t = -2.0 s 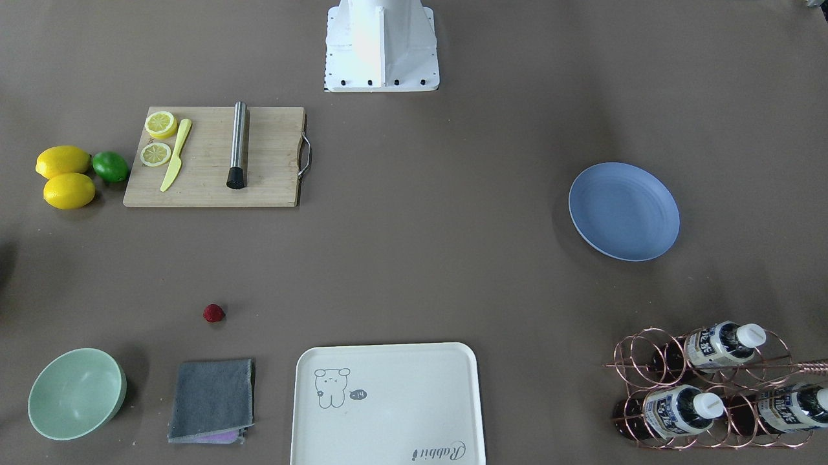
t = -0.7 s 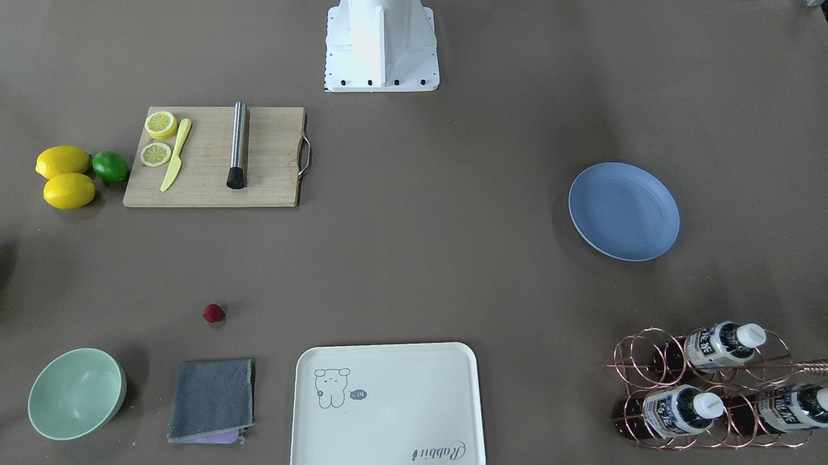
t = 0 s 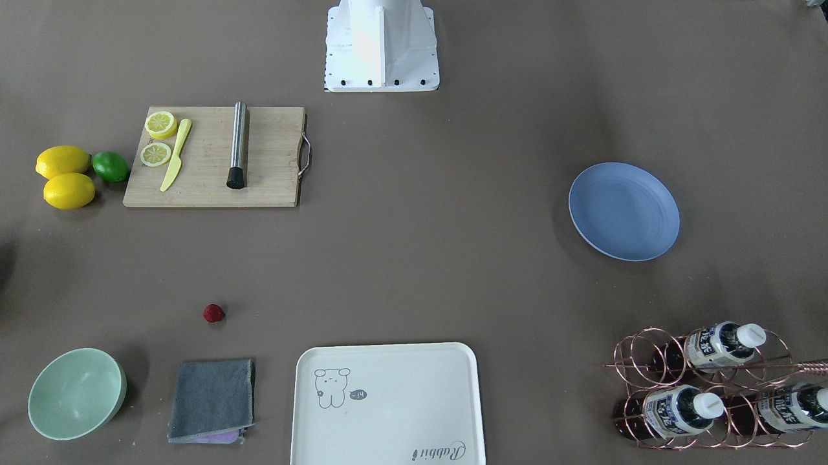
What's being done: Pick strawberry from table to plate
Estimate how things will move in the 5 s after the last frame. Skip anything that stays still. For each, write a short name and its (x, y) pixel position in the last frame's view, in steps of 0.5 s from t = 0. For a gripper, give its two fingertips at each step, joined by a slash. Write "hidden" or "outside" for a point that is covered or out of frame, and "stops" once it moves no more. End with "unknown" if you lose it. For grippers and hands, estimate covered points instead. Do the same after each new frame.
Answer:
robot's left gripper: outside outside outside outside outside/(802, 188) (779, 217)/(737, 208) (717, 234)/(680, 226) (702, 234)/(669, 226) (693, 233)/(667, 226) (678, 229)/(673, 228) (665, 223)/(663, 223)
robot's right gripper: outside outside outside outside outside (56, 215)/outside (82, 216)/(24, 229) stops

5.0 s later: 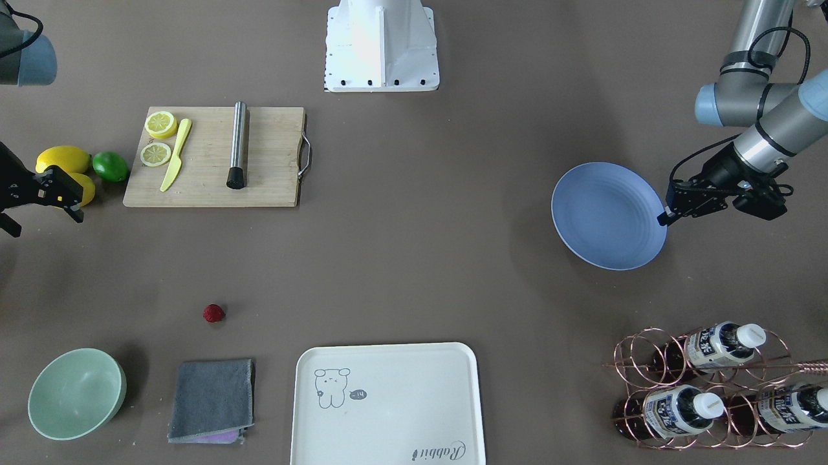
blue plate: (609, 216) (535, 218) (461, 220) (408, 223) (404, 229) (401, 236) stops
robot's left gripper: (664, 223)/(662, 223) (616, 220)/(615, 220) (530, 220)/(529, 220) (465, 218)/(464, 218) (459, 229)/(457, 229) (466, 230)/(453, 230) (541, 234)/(499, 233) (689, 231)/(643, 227) (808, 206)/(759, 198) outside/(784, 190) outside/(789, 190)
robot's right gripper: (79, 220)/(21, 233) (79, 220)/(21, 233) (78, 219)/(20, 232) (79, 219)/(21, 232) (81, 220)/(23, 232) (84, 220)/(26, 234) (111, 226)/(55, 238) (173, 253)/(119, 262) (229, 284)/(177, 290) (240, 308)/(189, 313) (238, 313)/(193, 317)

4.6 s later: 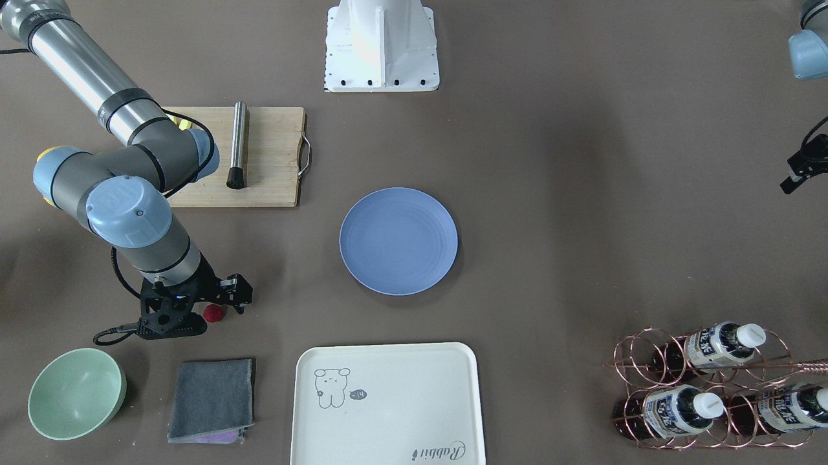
red strawberry: (213, 313) (219, 311) (224, 309) (245, 299) (305, 269) (365, 239) (392, 225) (392, 226) (392, 231) stops
robot's right gripper: (240, 311)/(189, 315) (236, 314)/(196, 318) (229, 316)/(209, 318) (252, 308)/(234, 310) (346, 274)/(329, 273) (396, 238)/(380, 238) (403, 229)/(388, 228) (401, 233)/(386, 233) (402, 240)/(387, 239) stops

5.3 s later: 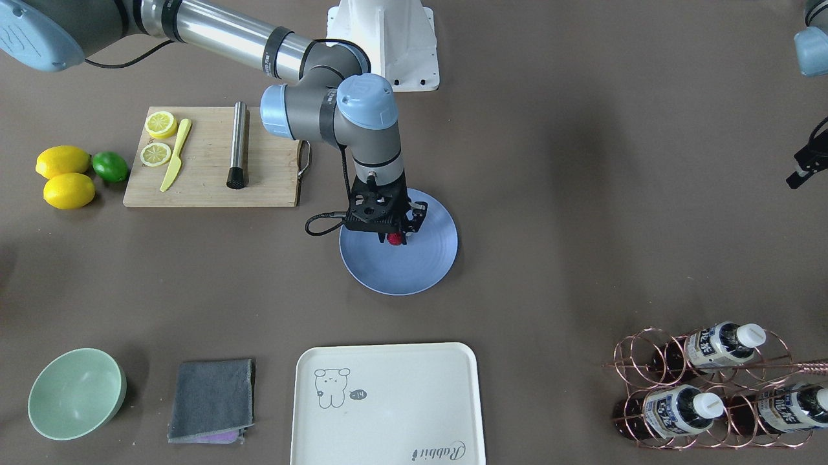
robot's left gripper: outside/(793, 185) outside/(793, 184) outside/(795, 180) outside/(801, 180) outside/(804, 182) outside/(809, 179) outside/(820, 172) outside outside stops
robot's right gripper: (408, 243)/(381, 241) (416, 246)/(375, 244) (313, 270)/(260, 270) (109, 258)/(41, 265) outside outside outside stops

